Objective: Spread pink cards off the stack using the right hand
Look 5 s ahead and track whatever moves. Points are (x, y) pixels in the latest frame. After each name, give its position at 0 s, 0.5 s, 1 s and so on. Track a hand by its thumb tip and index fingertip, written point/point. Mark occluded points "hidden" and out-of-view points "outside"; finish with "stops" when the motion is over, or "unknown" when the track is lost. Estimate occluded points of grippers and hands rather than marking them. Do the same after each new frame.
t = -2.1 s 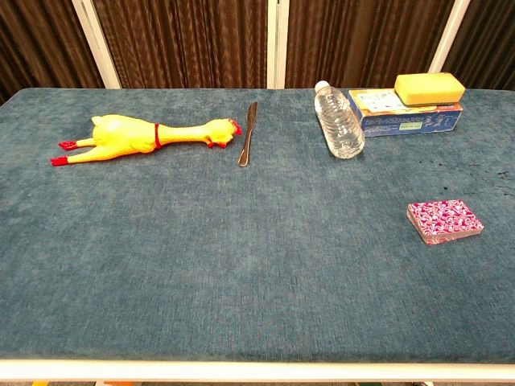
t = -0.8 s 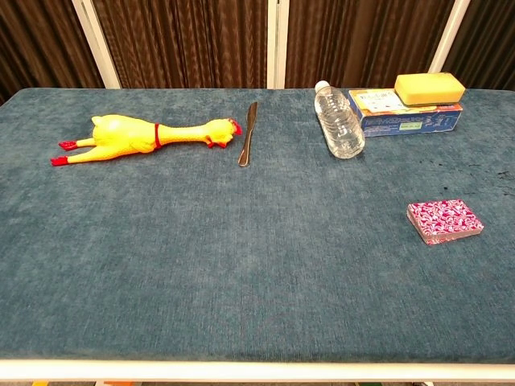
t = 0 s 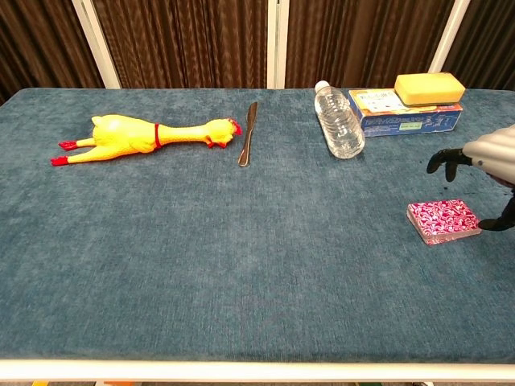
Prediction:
pink patterned card packet: (444, 218) (444, 218) (444, 218) (444, 218) (444, 218) (444, 217) (444, 214) (432, 208) (378, 201) (343, 221) (344, 228)
silver robot hand with black fingers: (480, 224)/(429, 171) (464, 230)/(422, 183) (462, 232)/(422, 188) (459, 234)/(419, 192) (457, 237)/(419, 196) (454, 236)/(422, 200) (454, 233)/(424, 198) (442, 227)/(413, 191) (390, 221)/(360, 184) (353, 240)/(324, 204) (360, 242)/(326, 206)

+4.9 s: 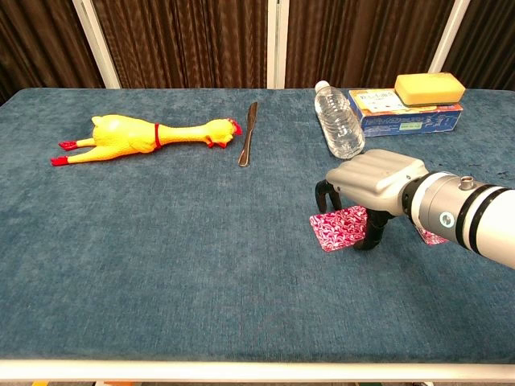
pink patterned card packet: (443, 221) (443, 221) (443, 221) (443, 221) (443, 221) (443, 221) (443, 221) (443, 221) (443, 220) (443, 215) (438, 205)
silver robot hand with black fingers: (356, 246)/(323, 211) (378, 225)/(340, 186) (443, 218)/(406, 179) (458, 229)/(421, 189) (459, 235)/(423, 195) (452, 240)/(417, 200) (449, 241)/(416, 203) (449, 239)/(419, 204) (449, 238)/(421, 204) (448, 233)/(421, 199) (444, 223)/(417, 189)

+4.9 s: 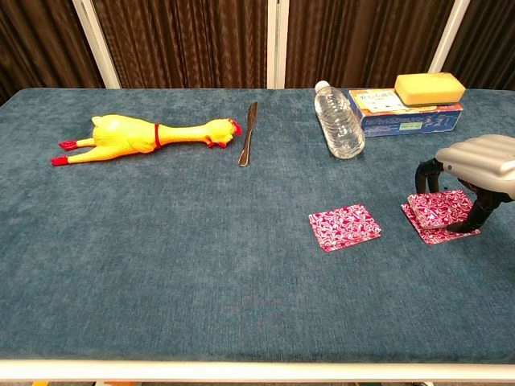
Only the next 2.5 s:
pink patterned card packet: (443, 209) (422, 187) (391, 174) (376, 178) (377, 183) (377, 183)
silver robot hand with black fingers: (448, 228)/(421, 193) (426, 205)/(401, 172) (392, 190)/(369, 159) (377, 194)/(356, 164) (383, 197)/(356, 167) (389, 185)/(358, 150)

